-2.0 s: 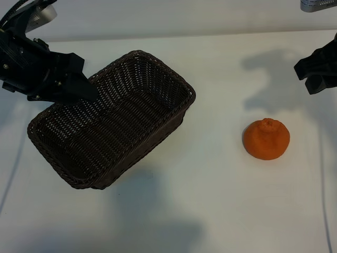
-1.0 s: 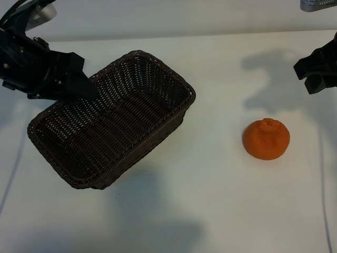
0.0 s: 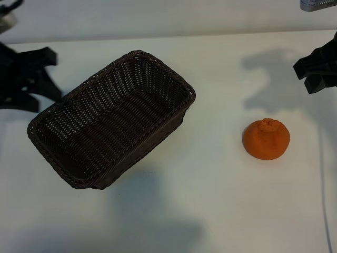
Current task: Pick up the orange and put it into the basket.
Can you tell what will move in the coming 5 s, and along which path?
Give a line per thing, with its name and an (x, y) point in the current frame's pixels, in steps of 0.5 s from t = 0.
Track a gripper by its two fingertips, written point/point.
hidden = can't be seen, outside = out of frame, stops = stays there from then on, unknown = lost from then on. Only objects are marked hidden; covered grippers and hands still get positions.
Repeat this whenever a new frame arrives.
dark brown wicker basket: (111, 120) (111, 120) (111, 120) (111, 120) (111, 120) (111, 120) (111, 120) (114, 122) (125, 126) (127, 98) (118, 83)
robot's left gripper: (36, 107)/(58, 97) outside outside/(8, 116) (2, 149)/(25, 138) (15, 152)/(36, 139) (24, 146)/(43, 132) (40, 155)/(58, 141) (57, 155)/(63, 150) (59, 151)/(65, 147) (60, 117)/(66, 112) (43, 96)/(50, 93)

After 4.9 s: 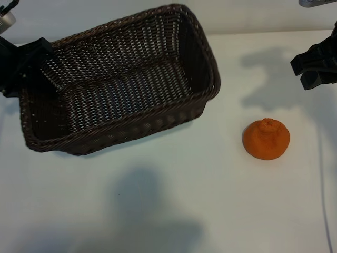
dark brown wicker basket: (121, 82) (104, 88) (100, 87) (123, 91) (140, 81) (151, 95) (152, 102) (158, 98) (167, 100) (167, 100) (169, 102)
robot's left gripper: (46, 96)/(53, 92) (35, 84)/(42, 82) (31, 79)/(38, 78) (51, 87)/(58, 86) (70, 71)/(77, 69) (88, 92)/(95, 90) (91, 97)/(98, 95) (100, 94)/(106, 92) (107, 95)/(114, 94) (107, 95)/(114, 94) (105, 96)/(121, 92)

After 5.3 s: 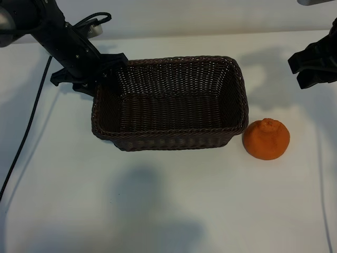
robot's left gripper: (104, 97)/(121, 93) (91, 98)/(109, 95) (72, 73)/(92, 71) (67, 66)/(87, 64) (60, 57)/(81, 55) (53, 96)/(74, 94) (59, 100)/(80, 97) (66, 99)/(87, 95) stops

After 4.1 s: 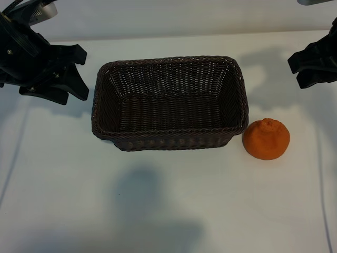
orange: (266, 139) (266, 139) (266, 139) (266, 139) (266, 139) (266, 139) (266, 139) (266, 139) (266, 140) (267, 140) (283, 120)
robot's right gripper: (303, 82)/(326, 77) (302, 81)/(325, 76) (302, 81)/(325, 76) (304, 82)/(323, 73) (300, 87)/(325, 76) (291, 105)/(314, 94) (281, 122)/(302, 112) (272, 119)/(293, 110) (262, 135)/(281, 127) (263, 143)/(276, 137) (280, 120)/(282, 119)

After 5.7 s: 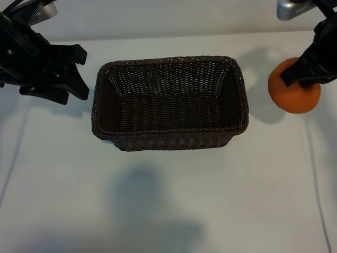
orange: (294, 85) (263, 83) (184, 94) (177, 88) (176, 98) (174, 109) (174, 113) (173, 116) stops
robot's right gripper: (303, 81)/(306, 80) (266, 80)/(268, 79) (189, 89)/(190, 87) (180, 85)/(182, 83) (178, 100)/(180, 98) (173, 105)/(175, 104) (166, 110)/(181, 97) (169, 102)/(185, 88) (169, 84)/(181, 74) (172, 74)/(184, 65) (219, 77)/(232, 66)

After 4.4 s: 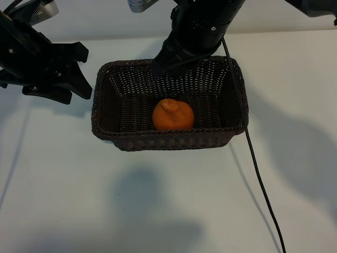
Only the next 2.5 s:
robot's right gripper: (171, 75)/(184, 65) (211, 78)/(223, 67) (292, 76)/(308, 68) (296, 82)/(313, 75) (303, 74)/(320, 68) (306, 72)/(323, 65)

